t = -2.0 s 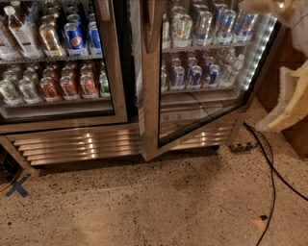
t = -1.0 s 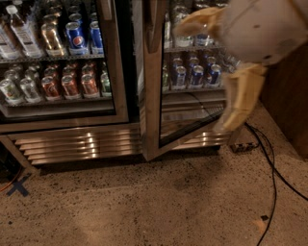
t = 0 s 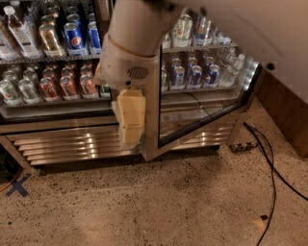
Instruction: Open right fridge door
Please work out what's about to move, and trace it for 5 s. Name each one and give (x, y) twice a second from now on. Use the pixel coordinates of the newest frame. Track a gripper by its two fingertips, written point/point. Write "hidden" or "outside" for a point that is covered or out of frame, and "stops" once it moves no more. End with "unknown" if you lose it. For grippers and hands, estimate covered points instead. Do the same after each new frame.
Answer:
yellow two-finger gripper: (95, 80)/(126, 148) (92, 83)/(120, 149) (89, 87)/(115, 151) (94, 86)/(118, 148) (118, 77)/(138, 136) (113, 70)/(130, 128) (107, 65)/(122, 122) (101, 60)/(114, 116) (94, 56)/(107, 111) (98, 55)/(111, 111) (106, 53)/(120, 109)

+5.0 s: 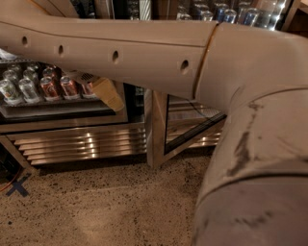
steel-framed glass fridge door: (210, 69) (210, 69) (211, 70) (212, 70) (212, 71) (213, 71) (214, 72) (215, 72) (216, 73) (219, 75) (222, 76)
yellow two-finger gripper: (106, 53)/(120, 109) (111, 50)/(126, 107) (113, 46)/(129, 107) (111, 42)/(128, 104) (109, 37)/(130, 101) (113, 44)/(133, 102) (116, 47)/(135, 101) (118, 47)/(137, 101) (120, 47)/(139, 100) (134, 49)/(150, 102) (147, 52)/(161, 104)

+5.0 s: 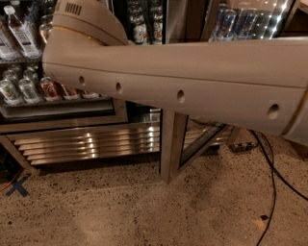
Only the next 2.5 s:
steel-framed glass fridge door: (222, 76) (227, 80) (232, 84) (248, 95) (264, 106) (275, 113)
yellow two-finger gripper: (147, 52)/(161, 104) (150, 54)/(165, 107) (154, 55)/(168, 110) (166, 56)/(177, 111) (177, 57)/(186, 112) (185, 58)/(192, 112)

